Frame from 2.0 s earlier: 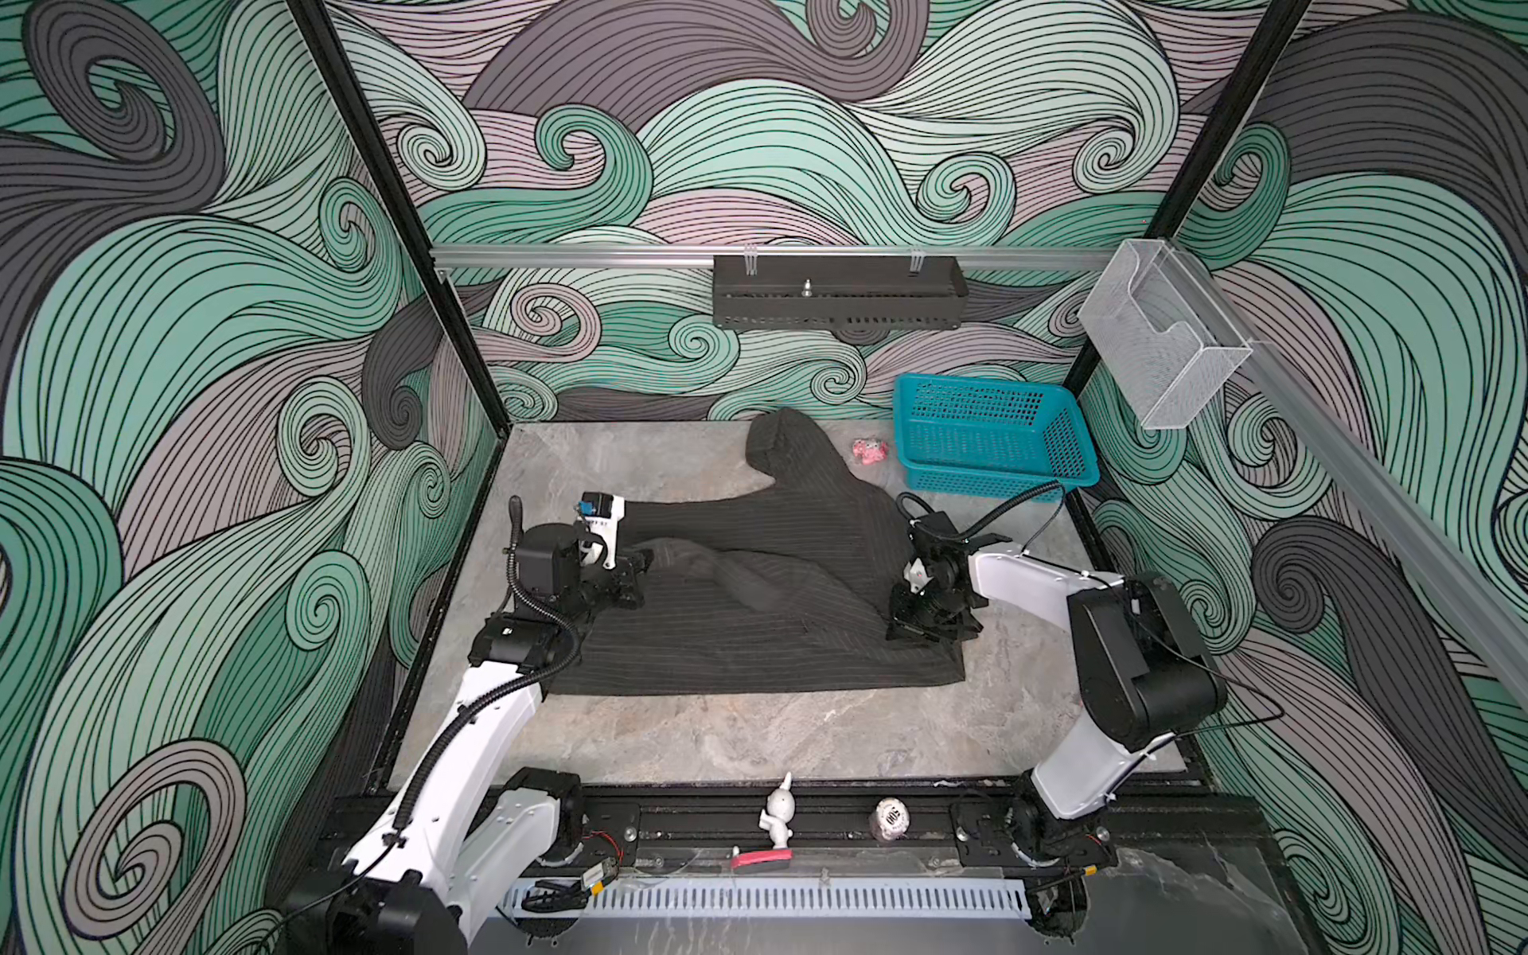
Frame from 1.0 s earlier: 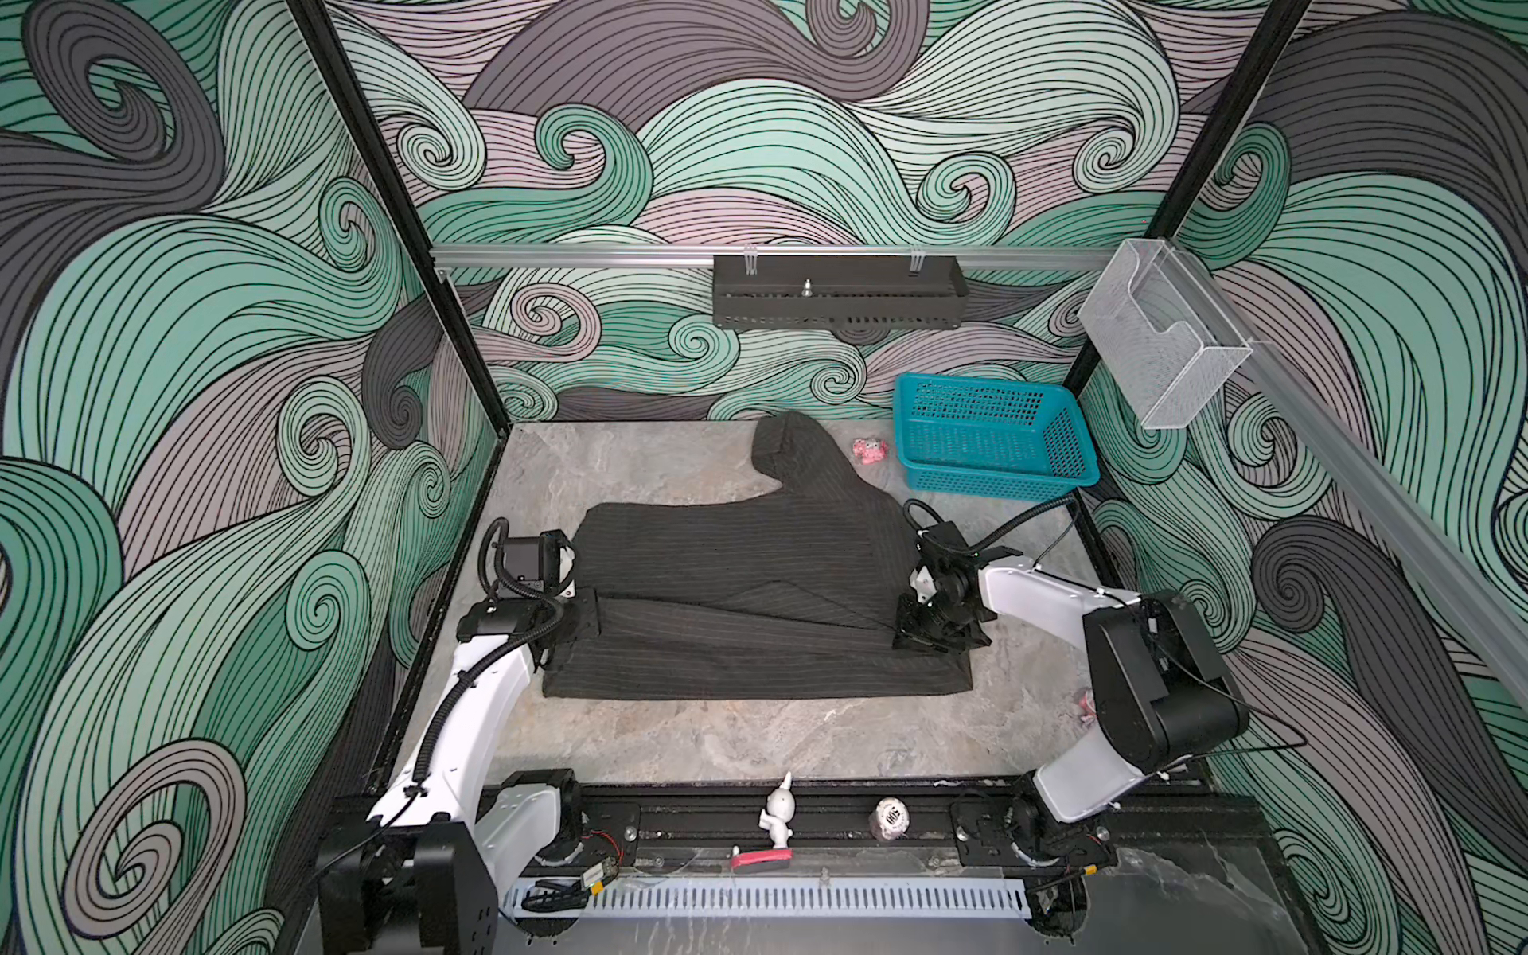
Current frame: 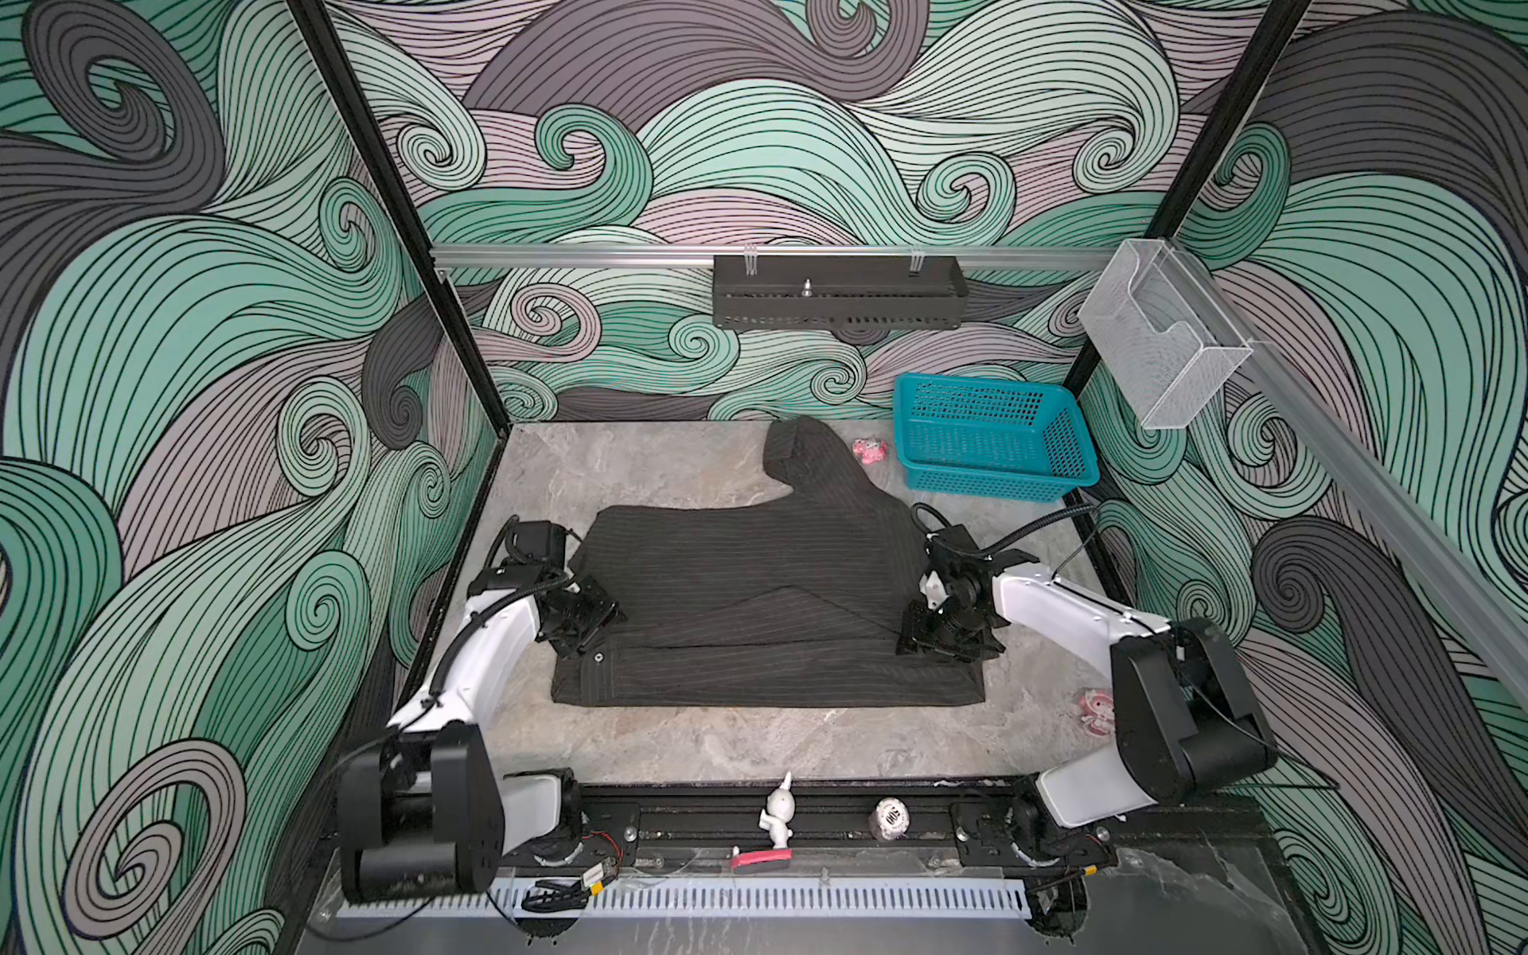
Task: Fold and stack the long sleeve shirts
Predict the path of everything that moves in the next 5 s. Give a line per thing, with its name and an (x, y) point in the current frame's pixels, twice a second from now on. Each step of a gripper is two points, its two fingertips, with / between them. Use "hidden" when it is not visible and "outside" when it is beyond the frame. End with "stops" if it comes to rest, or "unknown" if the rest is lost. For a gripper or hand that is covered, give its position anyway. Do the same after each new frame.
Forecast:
dark pinstriped long sleeve shirt: (773, 597) (777, 609) (786, 626) stops
left gripper: (616, 616)/(582, 647) (638, 633)/(600, 662) (640, 616)/(595, 645) (628, 522)/(589, 551) (628, 513)/(595, 535) (618, 520)/(599, 537) (611, 518)/(602, 525) (609, 518)/(602, 525) (609, 518)/(602, 525) (604, 516)/(596, 523) (597, 535)/(590, 543)
right gripper: (900, 649)/(953, 659) (880, 655)/(930, 662) (886, 661)/(938, 666) (876, 538)/(922, 547) (867, 506)/(910, 513) (869, 506)/(910, 513) (879, 497)/(914, 509) (859, 489)/(898, 499) (862, 501)/(891, 509) (875, 518)/(888, 522) (892, 553)/(904, 557)

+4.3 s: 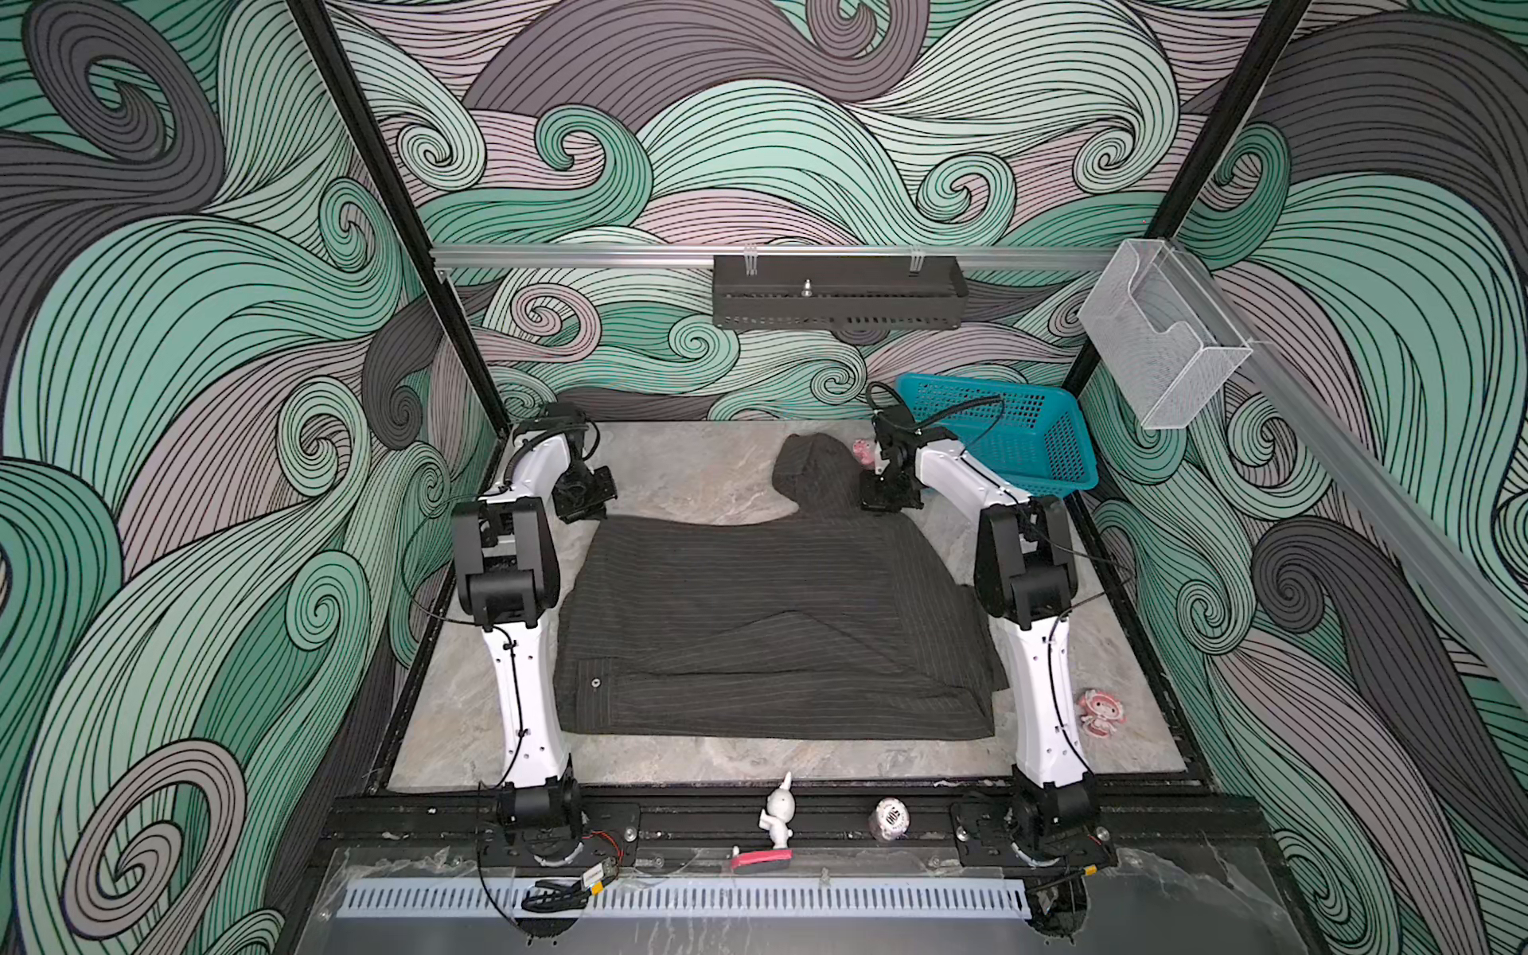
dark pinstriped long sleeve shirt: (776, 618) (778, 623) (786, 638) (791, 650) (793, 654) stops
left gripper: (606, 513)/(599, 520) (599, 520)/(592, 528) (595, 558)/(588, 565) (590, 587)/(583, 594) (606, 585)/(589, 596) (649, 620)/(606, 637) (638, 597)/(590, 621) (641, 580)/(591, 605) (641, 562)/(594, 588) stops
right gripper: (869, 506)/(883, 511) (883, 535)/(895, 540) (906, 581)/(918, 584) (919, 619)/(932, 622) (913, 624)/(937, 627) (883, 616)/(929, 618) (871, 566)/(912, 568) (849, 528)/(876, 529) (852, 496)/(866, 498) (839, 537)/(848, 543) (796, 676)/(803, 683)

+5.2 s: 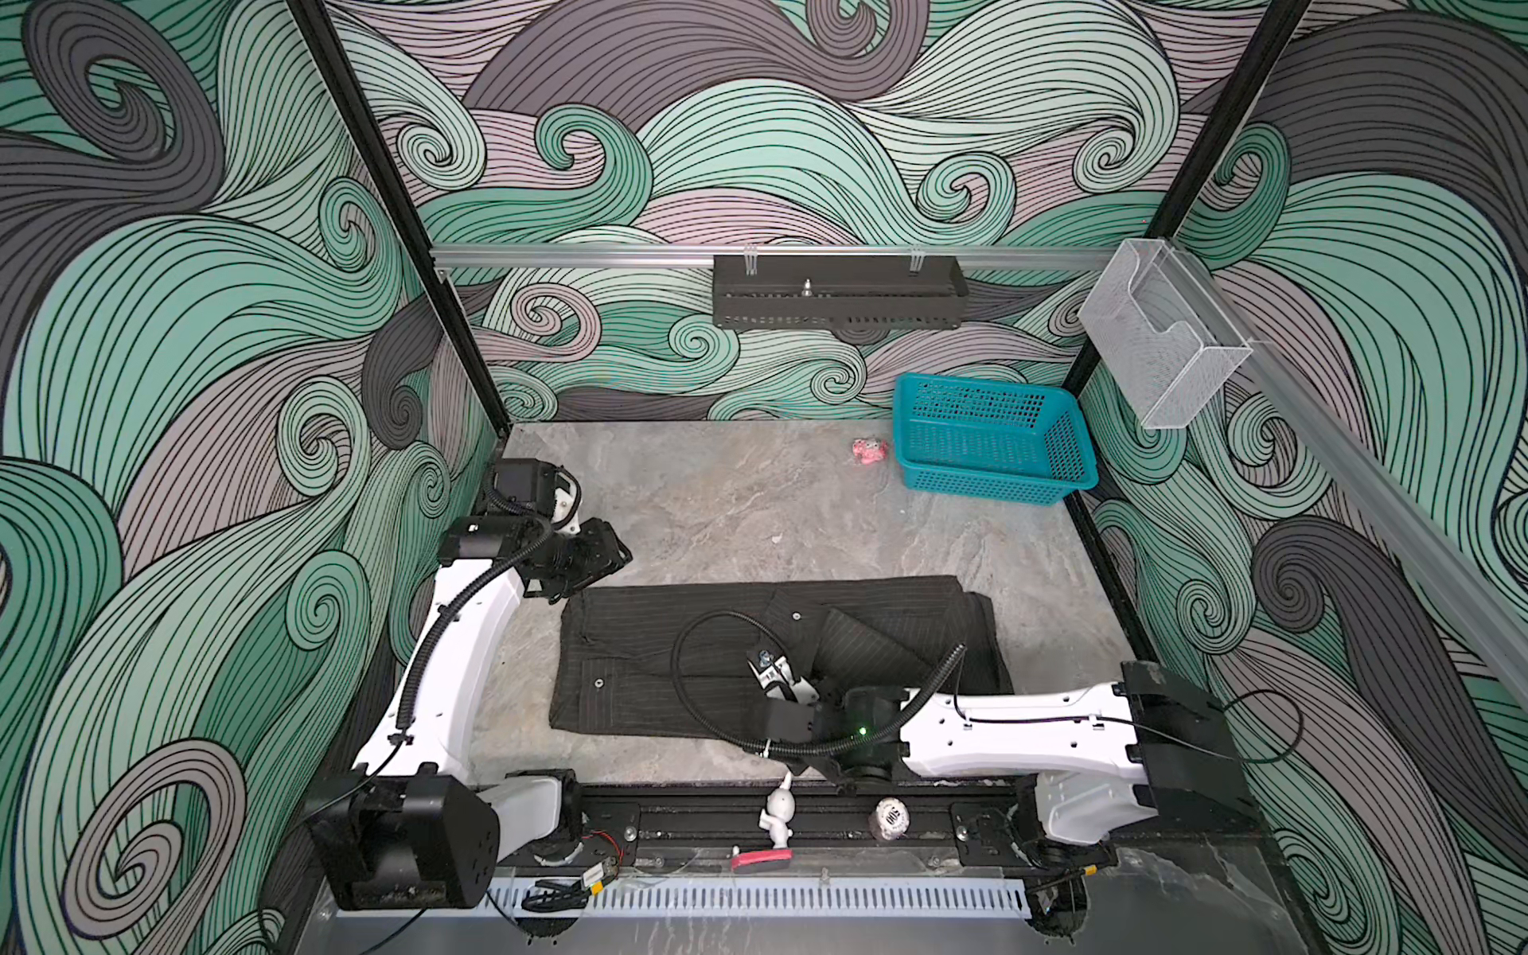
left gripper: (630, 559)/(580, 590) (709, 583)/(658, 599) (802, 592)/(761, 593) (809, 597)/(777, 593) (801, 595)/(780, 588) (795, 606)/(782, 600) (780, 604)/(774, 605) (771, 621)/(768, 629) (774, 639)/(773, 647) (775, 597)/(773, 604) (680, 535)/(678, 544)
right gripper: (776, 745)/(783, 752) (844, 679)/(856, 709) (907, 630)/(918, 669) (906, 635)/(919, 673) (906, 635)/(919, 673) (907, 635)/(919, 673) (905, 629)/(917, 666) (900, 615)/(921, 641) (898, 605)/(935, 619) (905, 601)/(945, 613) (918, 597)/(955, 611)

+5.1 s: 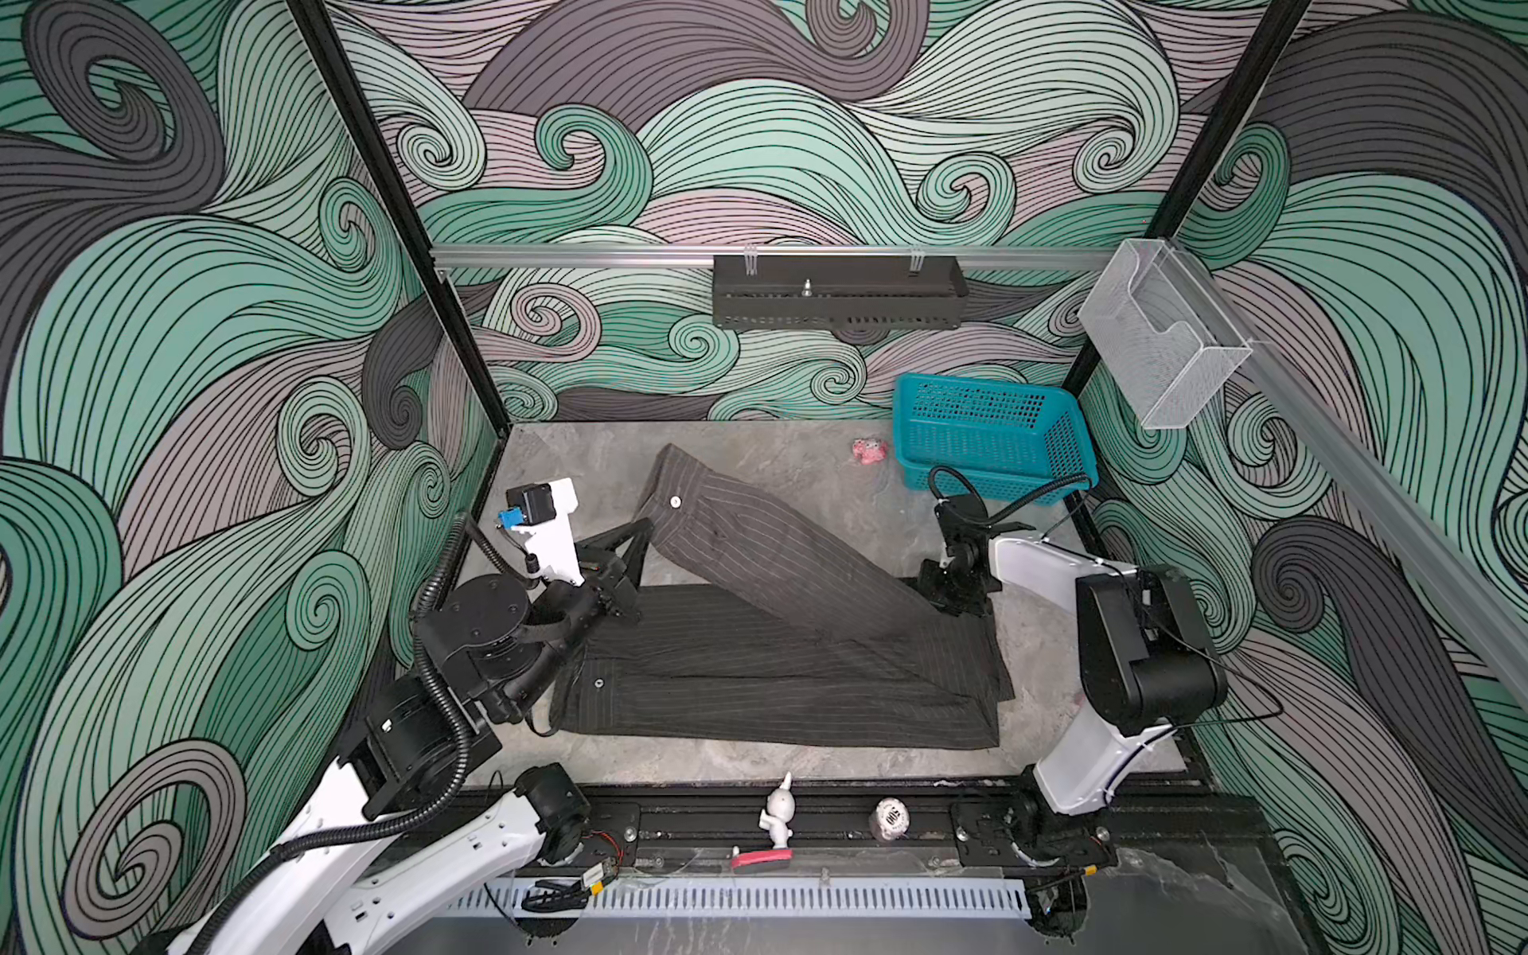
dark pinstriped long sleeve shirt: (778, 637) (779, 648) (783, 657) (783, 659) (781, 659) (782, 660) (783, 661) (774, 657) (748, 643) (718, 622) (711, 618)
left gripper: (652, 520)/(649, 530) (682, 550)/(681, 559) (735, 579)/(733, 588) (671, 603)/(669, 613) (603, 611)/(603, 620) (586, 626)/(586, 636) (604, 616)/(589, 637) (645, 598)/(608, 630) (654, 637)/(613, 667) (662, 645)/(619, 682) (652, 553)/(609, 594)
right gripper: (922, 597)/(957, 611) (924, 600)/(960, 612) (924, 602)/(960, 614) (924, 602)/(960, 614) (924, 602)/(960, 614) (924, 602)/(960, 614) (930, 605)/(968, 623) (924, 613)/(967, 637) (881, 600)/(924, 618) (811, 518)/(852, 531) (824, 509)/(869, 525)

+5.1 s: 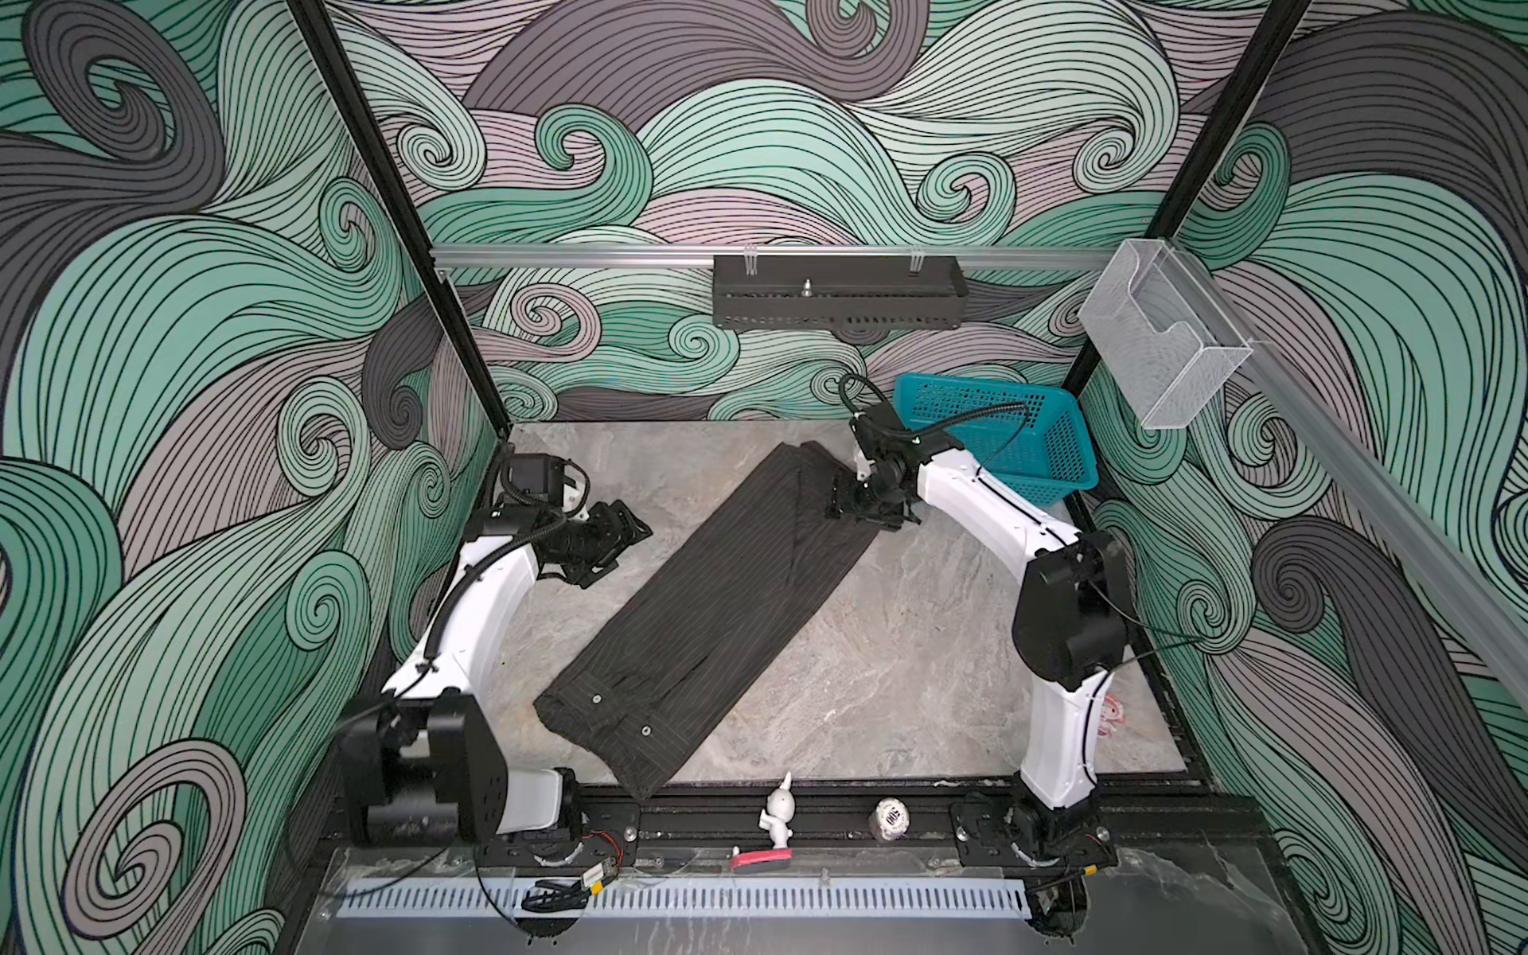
dark pinstriped long sleeve shirt: (711, 618) (711, 618) (729, 606) (733, 604) (733, 604) (733, 604) (733, 604) (734, 604) (735, 604) (745, 603) (755, 576)
left gripper: (649, 530)/(606, 571) (652, 621)/(606, 654) (701, 648)/(658, 681) (690, 663)/(647, 701) (664, 678)/(621, 721) (659, 721)/(626, 762) (666, 723)/(633, 764) (668, 728)/(638, 761) (667, 730)/(644, 755) (683, 715)/(670, 729) (705, 653)/(695, 662)
right gripper: (831, 511)/(876, 528) (812, 547)/(855, 559) (777, 500)/(818, 512) (793, 571)/(833, 585) (821, 671)/(859, 688) (786, 721)/(824, 745) (752, 733)/(795, 759) (758, 727)/(797, 754) (770, 727)/(797, 748) (785, 722)/(801, 734) (798, 670)/(810, 680)

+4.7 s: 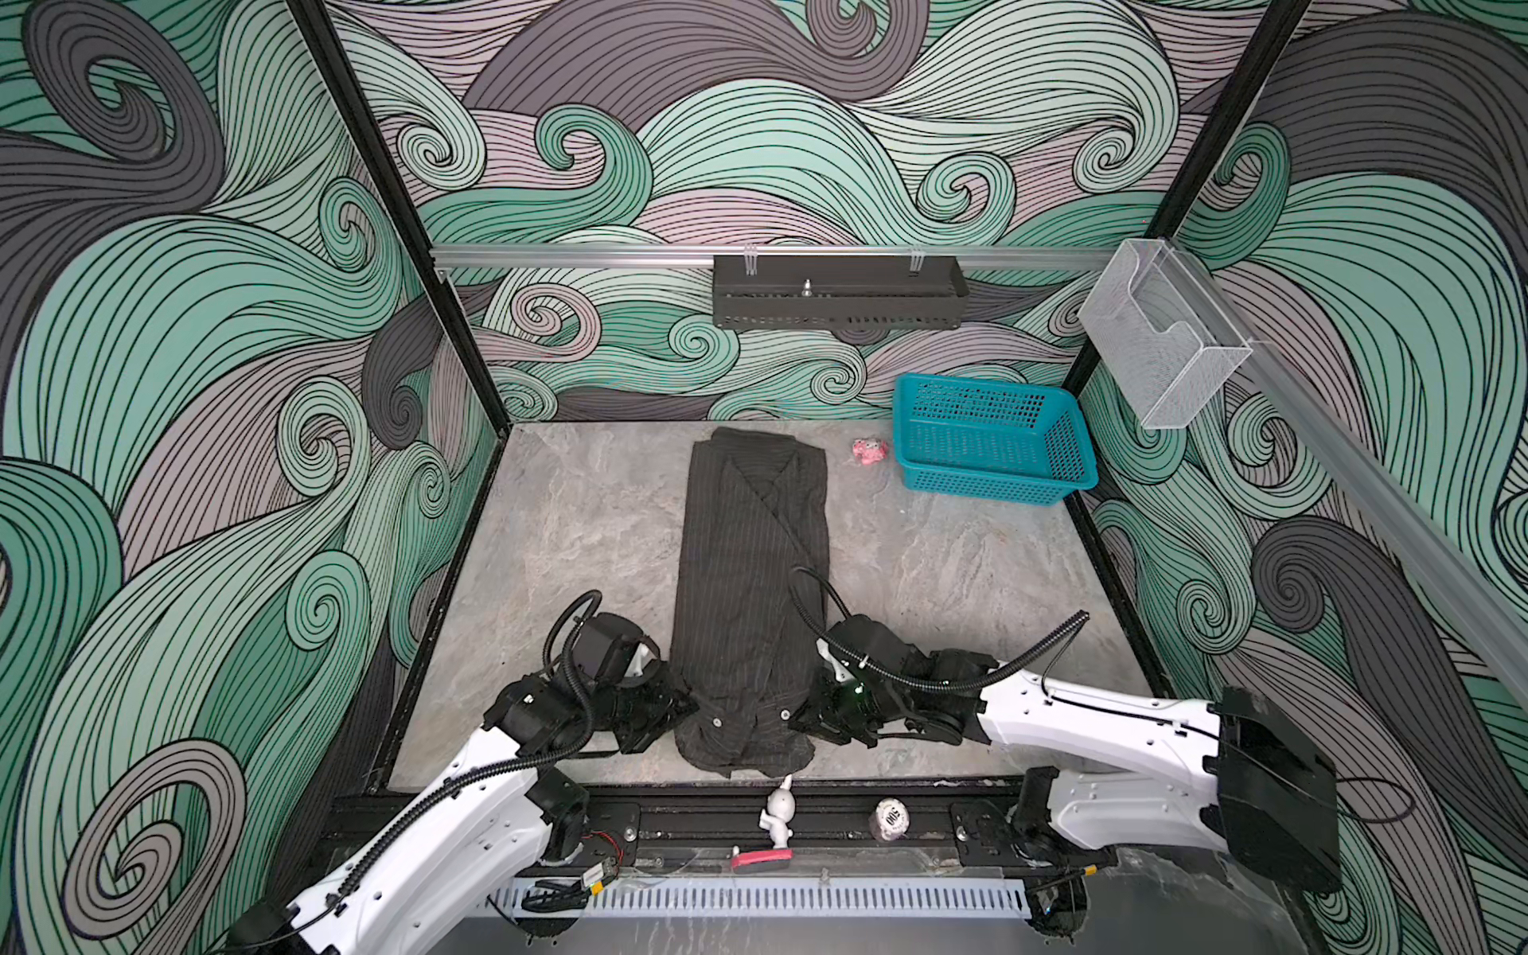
dark pinstriped long sleeve shirt: (752, 602) (757, 559) (757, 545) stops
left gripper: (695, 704)/(685, 714) (711, 618)/(702, 628) (708, 571)/(698, 580) (704, 549)/(693, 558) (706, 528)/(693, 543) (697, 535)/(679, 559) (684, 580)/(657, 604) (708, 560)/(677, 576) (727, 502)/(700, 520) (741, 539)/(711, 560) (751, 579)/(718, 602)
right gripper: (793, 716)/(805, 726) (802, 640)/(814, 649) (811, 577)/(823, 588) (814, 546)/(826, 558) (818, 528)/(833, 545) (821, 528)/(844, 553) (803, 577)/(838, 594) (787, 561)/(825, 567) (789, 531)/(828, 539) (788, 512)/(824, 518) (787, 511)/(823, 516)

